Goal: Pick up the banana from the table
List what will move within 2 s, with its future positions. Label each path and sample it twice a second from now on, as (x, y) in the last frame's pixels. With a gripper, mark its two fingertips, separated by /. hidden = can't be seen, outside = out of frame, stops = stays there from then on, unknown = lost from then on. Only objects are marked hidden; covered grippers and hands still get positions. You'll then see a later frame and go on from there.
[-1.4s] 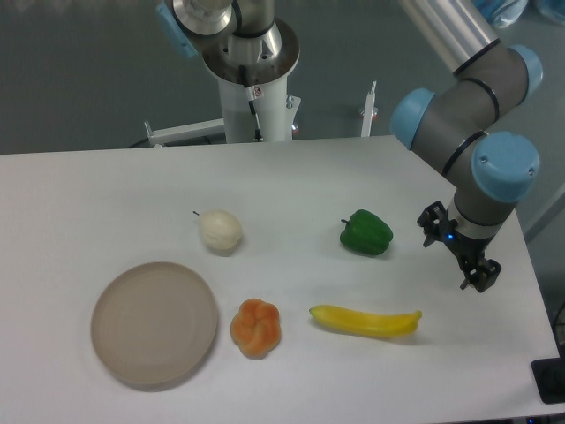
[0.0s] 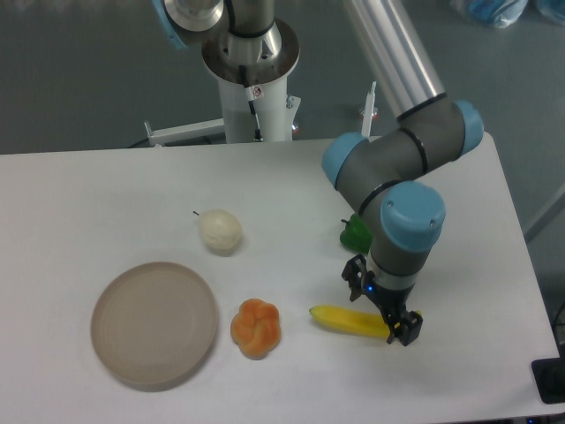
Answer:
yellow banana: (365, 322) (365, 322) (367, 321) (377, 312) (400, 291)
gripper: (391, 338)/(356, 299) (379, 342)/(356, 300) (365, 330)/(361, 323) (374, 309)/(374, 309) (420, 281)/(420, 281)

